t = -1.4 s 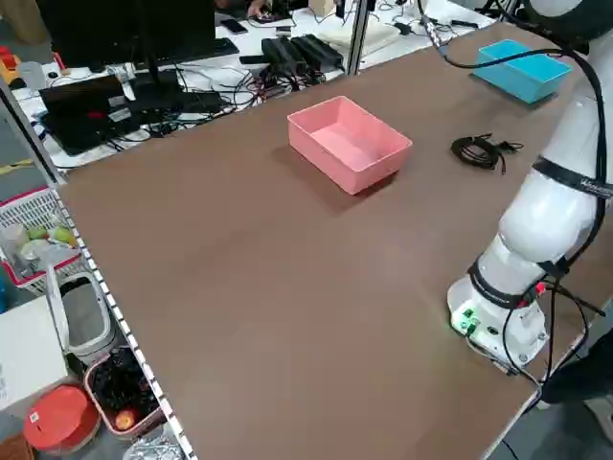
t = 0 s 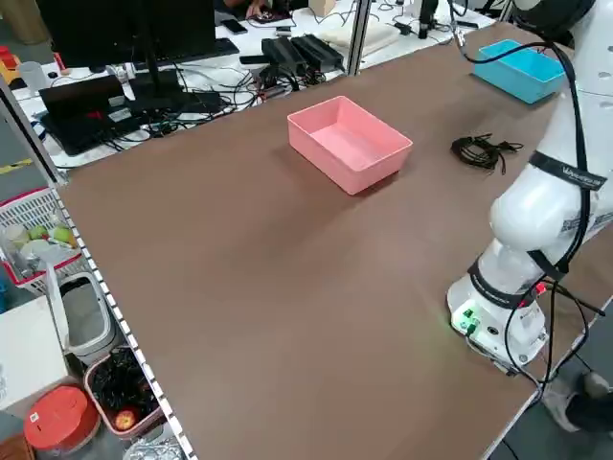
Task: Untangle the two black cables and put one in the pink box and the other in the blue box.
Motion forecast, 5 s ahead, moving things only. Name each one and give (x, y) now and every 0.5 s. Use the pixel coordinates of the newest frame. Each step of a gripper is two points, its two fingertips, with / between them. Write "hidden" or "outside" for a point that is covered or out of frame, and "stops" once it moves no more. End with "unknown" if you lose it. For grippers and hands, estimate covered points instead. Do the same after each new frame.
coiled black cable bundle: (484, 152) (484, 152) (484, 152) (484, 152) (483, 152) (480, 150) (477, 148) (473, 118) (473, 93) (478, 77) (481, 71)
black robot gripper: (422, 37)/(431, 29) (430, 61)/(444, 61) (438, 85)/(457, 94) (447, 110)/(470, 120) (455, 130)/(478, 138) (457, 132)/(471, 137) (458, 134)/(464, 137) (453, 107)/(458, 109) (452, 84)/(457, 87) (456, 70)/(461, 73) (459, 65)/(464, 68)

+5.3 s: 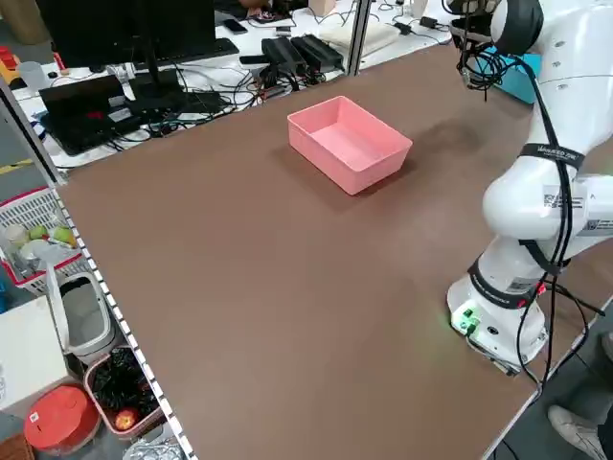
coiled black cable bundle: (483, 69) (482, 69) (482, 69) (478, 70) (473, 71) (451, 79) (420, 91) (397, 91) (376, 90) (356, 88) (347, 111)
black robot gripper: (461, 63)/(466, 66) (460, 63)/(465, 66) (460, 63)/(465, 66) (457, 64)/(462, 67) (452, 66)/(457, 68) (433, 70)/(438, 72) (405, 76)/(411, 78) (384, 74)/(390, 75) (364, 70)/(370, 72) (344, 66)/(351, 68) (340, 74)/(348, 79)

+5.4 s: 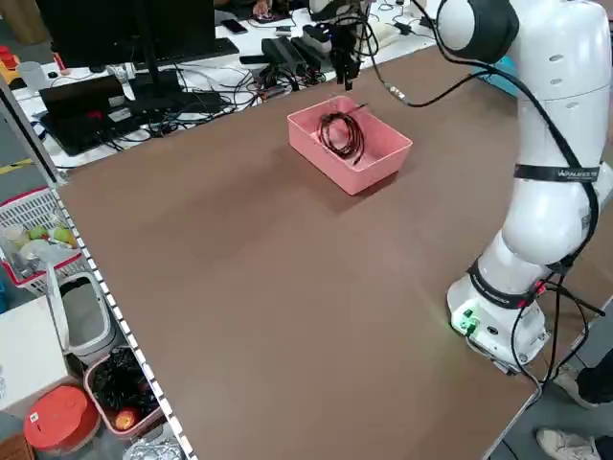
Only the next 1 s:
black robot gripper: (340, 83)/(349, 90) (348, 55)/(356, 57) (356, 27)/(363, 24)

